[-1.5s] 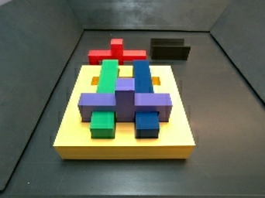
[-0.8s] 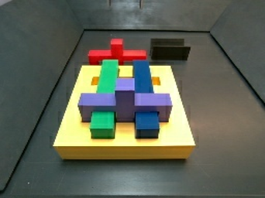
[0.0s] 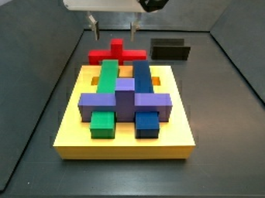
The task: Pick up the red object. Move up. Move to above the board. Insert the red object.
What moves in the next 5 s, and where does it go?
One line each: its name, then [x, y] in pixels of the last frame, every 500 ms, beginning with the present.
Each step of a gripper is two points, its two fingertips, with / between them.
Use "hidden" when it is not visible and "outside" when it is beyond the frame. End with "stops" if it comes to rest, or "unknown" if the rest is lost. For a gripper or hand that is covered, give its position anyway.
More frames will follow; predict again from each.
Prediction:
red three-pronged block: [117, 55] [117, 55] [117, 55] [117, 55] [114, 54] [112, 52] [109, 52] [110, 34] [107, 7] [112, 3] [121, 5]
robot gripper: [97, 40]/[132, 41] [97, 44]/[131, 45] [97, 48]/[129, 50] [98, 50]/[128, 50] [105, 48]/[121, 48] [104, 46]/[118, 46] [101, 46]/[115, 47] [102, 25]/[116, 25] outside outside outside

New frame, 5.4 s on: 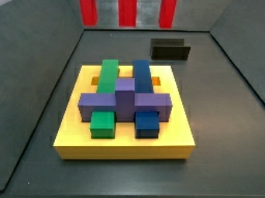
red three-pronged block: [128, 6] [135, 28] [130, 43] [126, 49] [127, 49] [127, 48] [127, 48] [127, 48] [125, 50] [126, 55] [125, 59]
robot gripper: outside [123, 14]/[146, 15] [119, 32]/[141, 32] [115, 38]/[136, 38] [116, 38]/[137, 38] [116, 37]/[137, 37] [117, 37]/[138, 37] [116, 37]/[137, 37] [115, 39]/[136, 39] [115, 44]/[136, 44] [115, 48]/[135, 49]

